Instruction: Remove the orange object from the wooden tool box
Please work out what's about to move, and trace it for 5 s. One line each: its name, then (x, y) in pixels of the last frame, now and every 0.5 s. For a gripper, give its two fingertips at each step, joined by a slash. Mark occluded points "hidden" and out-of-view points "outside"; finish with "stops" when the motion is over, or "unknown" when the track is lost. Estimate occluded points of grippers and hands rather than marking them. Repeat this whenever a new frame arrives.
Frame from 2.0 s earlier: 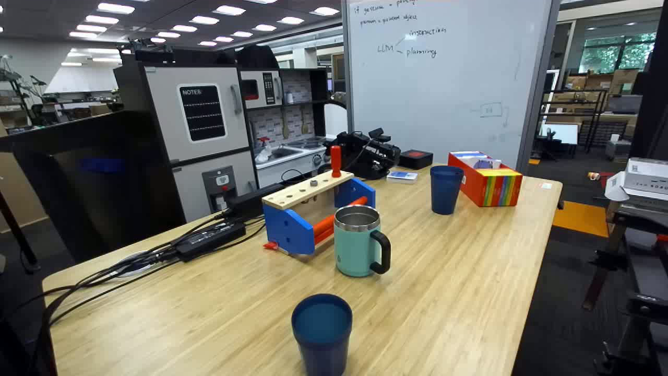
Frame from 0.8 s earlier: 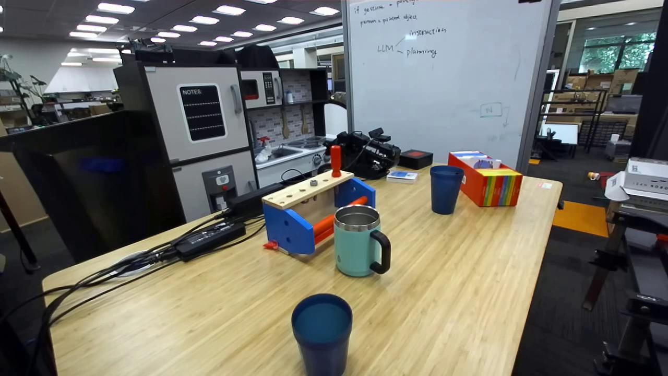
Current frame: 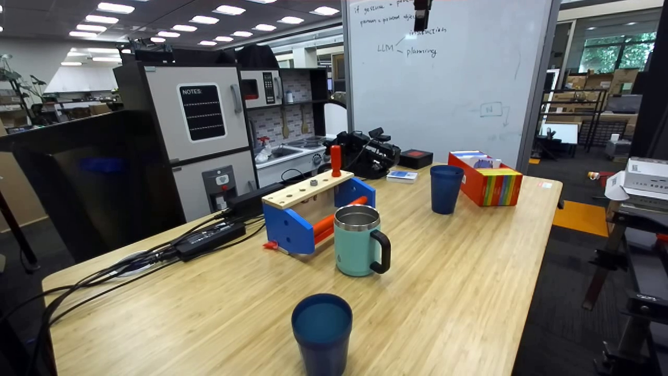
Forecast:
gripper: (422, 28)/(420, 30) (385, 61)/(390, 61) (373, 85)/(382, 88) (370, 87)/(380, 91) (347, 119)/(348, 130) (342, 134)/(339, 148) (335, 137)/(331, 148) (334, 146)/(329, 155) (329, 152)/(324, 158) (330, 160)/(326, 163) (337, 156)/(327, 164)

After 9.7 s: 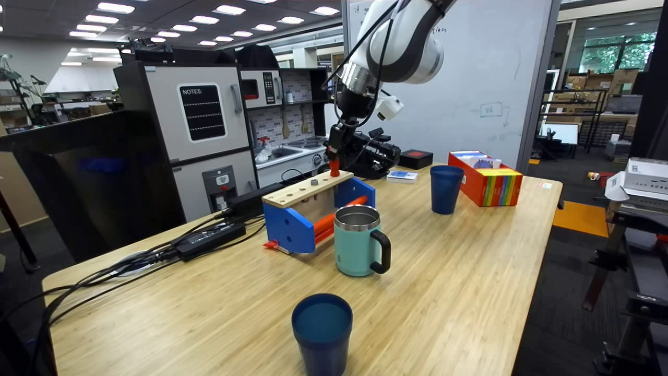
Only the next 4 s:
gripper: (335, 156)/(332, 159) (335, 156)/(331, 159) (335, 156)/(329, 158) (340, 156)/(331, 158) (347, 158)/(336, 159) (349, 157)/(332, 157) (354, 152)/(320, 150) (350, 152)/(314, 148) (348, 125)/(311, 117)

